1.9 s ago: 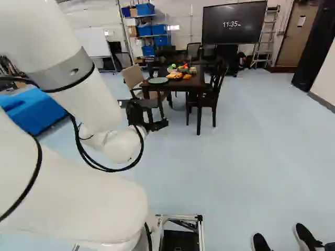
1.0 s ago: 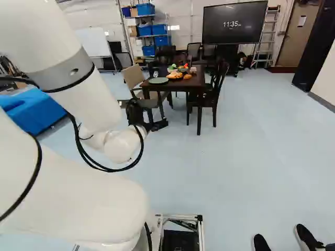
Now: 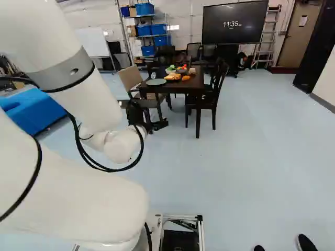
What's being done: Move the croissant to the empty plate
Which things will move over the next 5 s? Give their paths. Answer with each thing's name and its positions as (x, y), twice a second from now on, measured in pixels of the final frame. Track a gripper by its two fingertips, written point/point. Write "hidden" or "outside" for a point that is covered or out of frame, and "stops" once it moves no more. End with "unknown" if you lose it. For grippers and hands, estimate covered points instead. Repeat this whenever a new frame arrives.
golden croissant: (186, 78) (185, 79) (184, 81) (183, 82) (181, 84) (180, 85) (179, 87) (178, 89) (177, 91) (176, 93) (175, 95)

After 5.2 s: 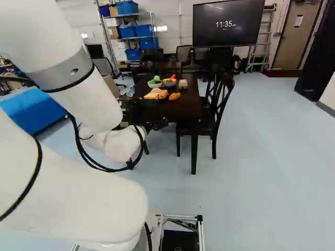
golden croissant: (174, 96) (173, 99) (172, 102) (171, 105) (170, 108) (169, 111) (168, 115) stops
black robot gripper: (124, 104)/(165, 120) (124, 104)/(165, 120) (124, 104)/(165, 120) (124, 104)/(165, 120) (124, 104)/(165, 120) (124, 104)/(165, 120) (124, 104)/(165, 120) (124, 104)/(165, 120) (125, 102)/(165, 118) (127, 97)/(166, 112) (132, 95)/(165, 108)

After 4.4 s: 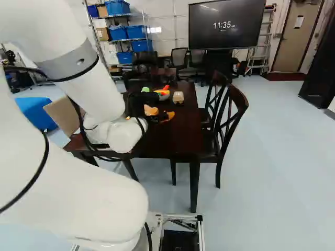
black robot gripper: (127, 98)/(166, 113) (131, 96)/(165, 109) (135, 94)/(165, 104) (138, 93)/(167, 103) (142, 93)/(169, 102) (145, 93)/(170, 102) (147, 95)/(171, 104) (150, 98)/(172, 107) (153, 101)/(173, 110) (156, 101)/(176, 110) (157, 101)/(176, 110)

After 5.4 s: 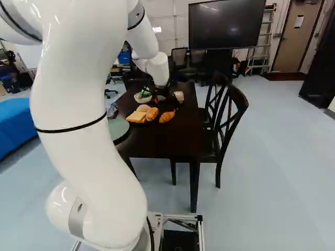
black robot gripper: (157, 101)/(176, 110) (158, 101)/(177, 110) (158, 103)/(177, 112) (159, 104)/(177, 114) (159, 106)/(177, 115) (160, 107)/(178, 117) (161, 108)/(178, 117) (162, 109)/(176, 117) (164, 111)/(174, 116) stops

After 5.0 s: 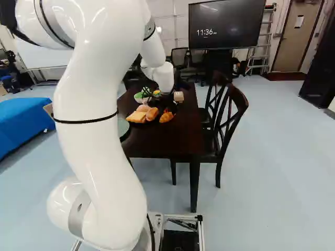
golden croissant: (166, 117) (166, 113) (166, 110) (161, 106) (155, 102) (149, 101) (140, 102) (133, 102) (126, 102) (118, 103) (110, 104)
black robot gripper: (166, 111)/(173, 116) (165, 108)/(172, 112) (165, 105)/(172, 109) (159, 101)/(167, 104) (154, 96)/(161, 100) (146, 96)/(154, 98) (138, 96)/(146, 98) (130, 96)/(139, 98) (123, 96)/(131, 98) (115, 97)/(124, 98) (107, 97)/(116, 99)

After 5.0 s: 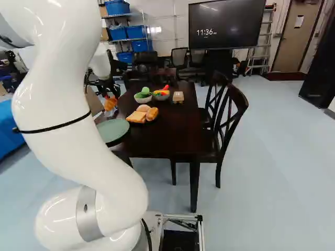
golden croissant: (110, 104) (102, 107) (97, 111) (96, 114) (98, 115) (100, 117) (101, 121) (104, 127) (106, 129) stops
black robot gripper: (107, 97)/(116, 99) (98, 101)/(108, 102) (92, 104)/(103, 105) (91, 107)/(103, 108) (93, 109)/(105, 110) (95, 110)/(107, 111) (97, 114)/(109, 115) (100, 120)/(111, 121) (96, 121)/(116, 123) (93, 120)/(119, 123) (90, 116)/(118, 119)

